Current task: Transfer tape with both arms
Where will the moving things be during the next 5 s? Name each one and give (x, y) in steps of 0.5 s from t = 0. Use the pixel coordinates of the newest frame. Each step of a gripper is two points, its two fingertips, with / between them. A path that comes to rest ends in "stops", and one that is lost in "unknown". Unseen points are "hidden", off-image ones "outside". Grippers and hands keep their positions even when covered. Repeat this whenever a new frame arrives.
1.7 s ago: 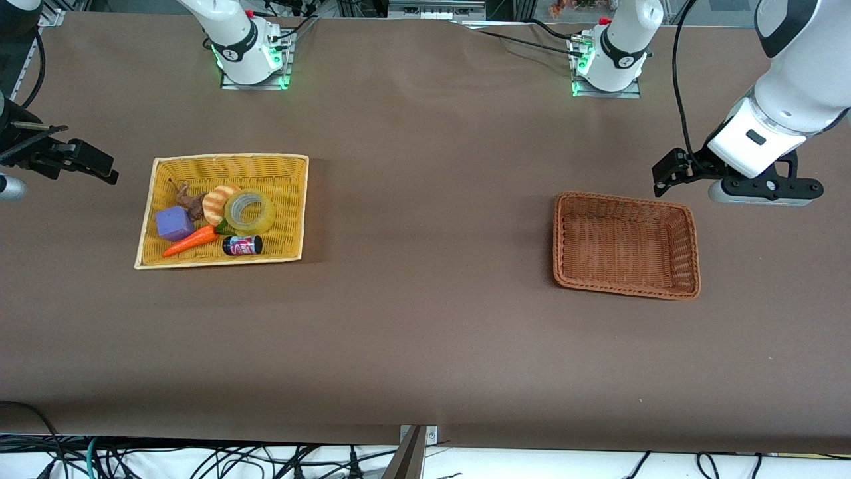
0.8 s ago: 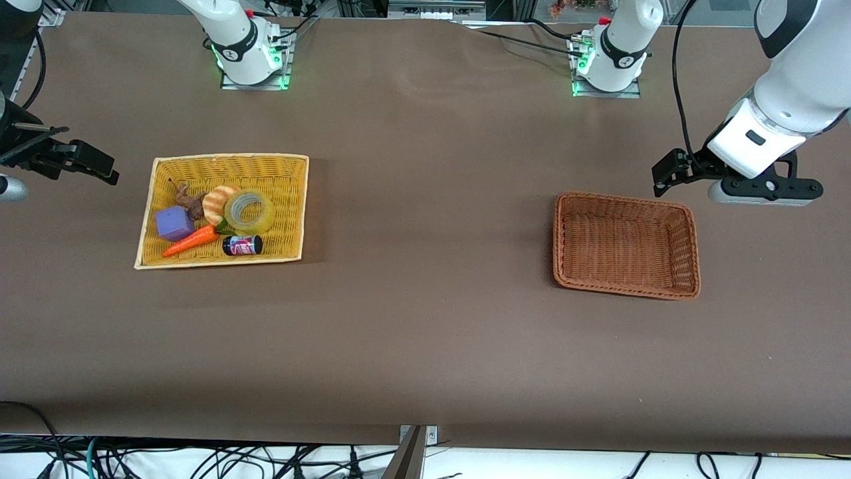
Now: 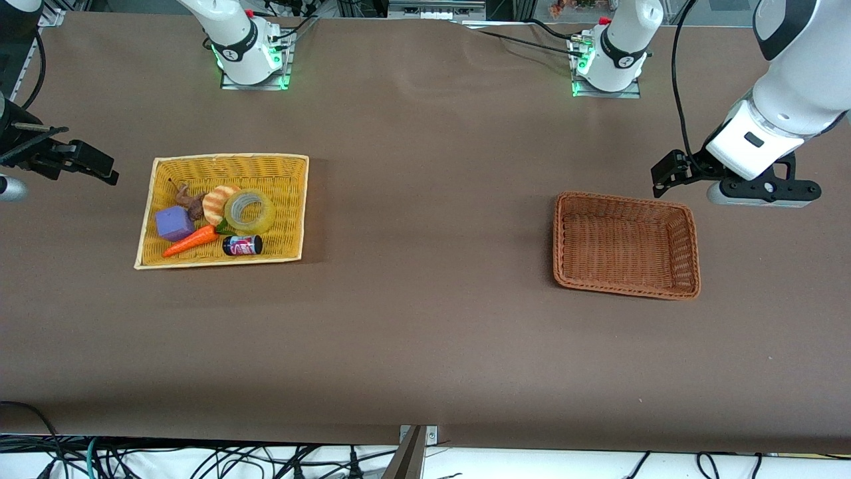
yellow tape roll: (249, 212) (249, 212) (249, 212) (249, 212) (249, 212) (249, 212) (249, 212) (249, 212) (249, 212) (292, 207) (373, 199)
robot's left gripper: (657, 191)/(709, 193) (657, 191)/(709, 193) (657, 191)/(709, 193) (658, 191)/(709, 193) (657, 192)/(709, 194) (651, 191)/(702, 194) (659, 193)/(710, 194) (694, 196)/(745, 198) (692, 197)/(743, 199) (686, 196)/(738, 198) (681, 194)/(731, 196)
robot's right gripper: (60, 175)/(114, 180) (61, 176)/(114, 181) (68, 180)/(120, 185) (138, 199)/(182, 204) (220, 201)/(258, 207) (238, 198)/(273, 203) (245, 204)/(278, 208) (258, 211)/(278, 213) (263, 213)/(271, 214) (271, 208)/(280, 209) (389, 198)/(397, 200)

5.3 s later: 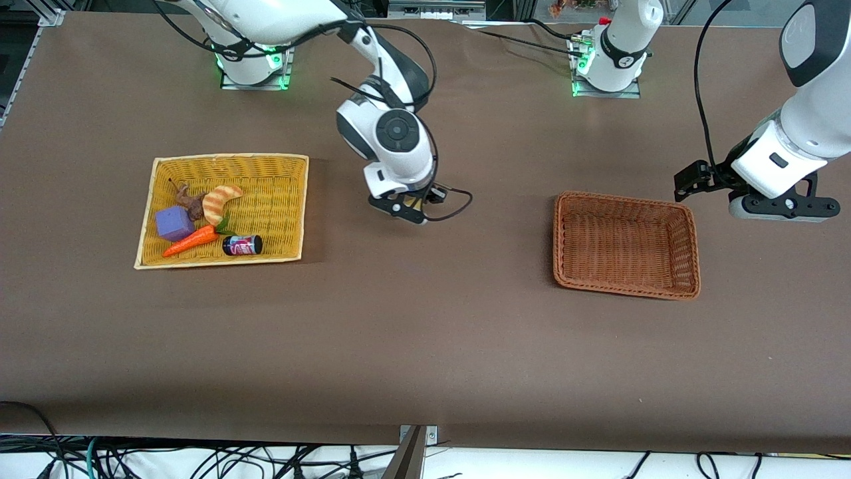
yellow tape roll: (414, 197) (420, 192) (422, 192) (422, 192) (422, 192) (422, 192) (422, 192) (422, 192) (422, 192) (429, 193) (464, 202)
robot's left gripper: (679, 194)/(729, 196) (675, 194)/(725, 197) (673, 194)/(723, 197) (664, 187)/(713, 191) (565, 196)/(608, 197) (466, 194)/(506, 191) (434, 194)/(471, 192) (424, 187)/(458, 186) (429, 187)/(458, 187) (442, 188)/(450, 188) (477, 198)/(485, 198)
robot's right gripper: (418, 197)/(426, 200) (435, 197)/(442, 200) (431, 199)/(445, 204) (418, 189)/(454, 201) (272, 220)/(320, 221) (116, 221)/(168, 221) (69, 216)/(121, 221) (41, 172)/(98, 180) (50, 153)/(109, 155) (57, 165)/(114, 166) (62, 172)/(119, 172)

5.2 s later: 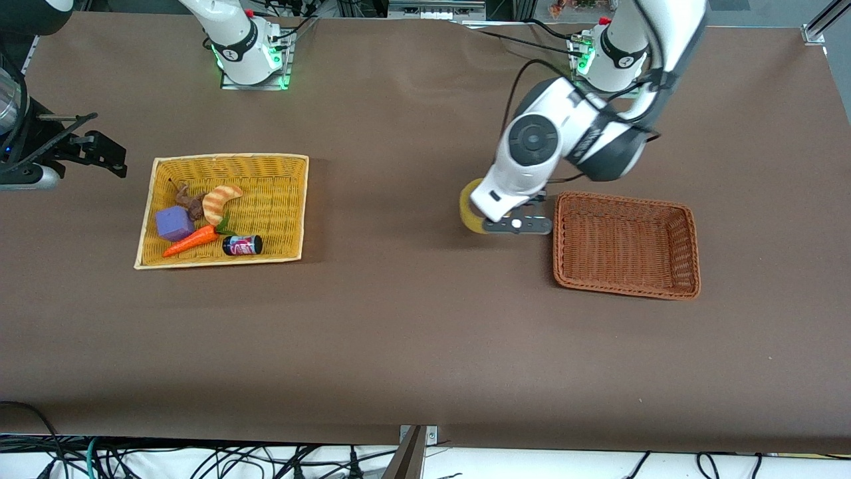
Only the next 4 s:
yellow tape roll: (483, 206) (583, 202) (616, 210) (617, 219) (618, 223) (618, 232) (612, 244) stops
robot's left gripper: (503, 201)/(512, 201) (609, 203)/(619, 205) (650, 207)/(660, 210) (641, 218)/(650, 220) (639, 219)/(648, 221) (644, 227)/(653, 229) (630, 243)/(640, 246) (638, 236)/(676, 246) (669, 188)/(719, 196)

